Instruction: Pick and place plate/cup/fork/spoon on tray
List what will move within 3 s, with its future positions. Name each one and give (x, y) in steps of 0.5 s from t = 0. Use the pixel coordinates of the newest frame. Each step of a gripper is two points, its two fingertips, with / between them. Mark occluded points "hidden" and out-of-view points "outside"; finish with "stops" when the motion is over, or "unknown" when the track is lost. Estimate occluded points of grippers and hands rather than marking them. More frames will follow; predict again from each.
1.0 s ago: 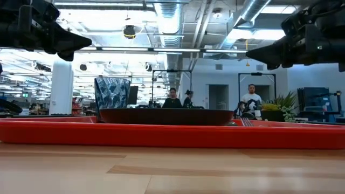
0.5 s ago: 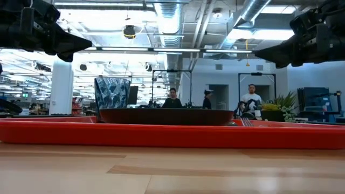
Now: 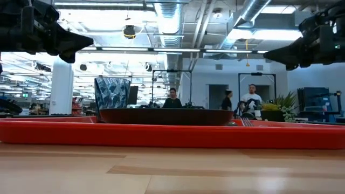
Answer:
robot's left gripper: (92, 43)/(92, 43) (92, 47)/(92, 47) (94, 50)/(94, 50) stops

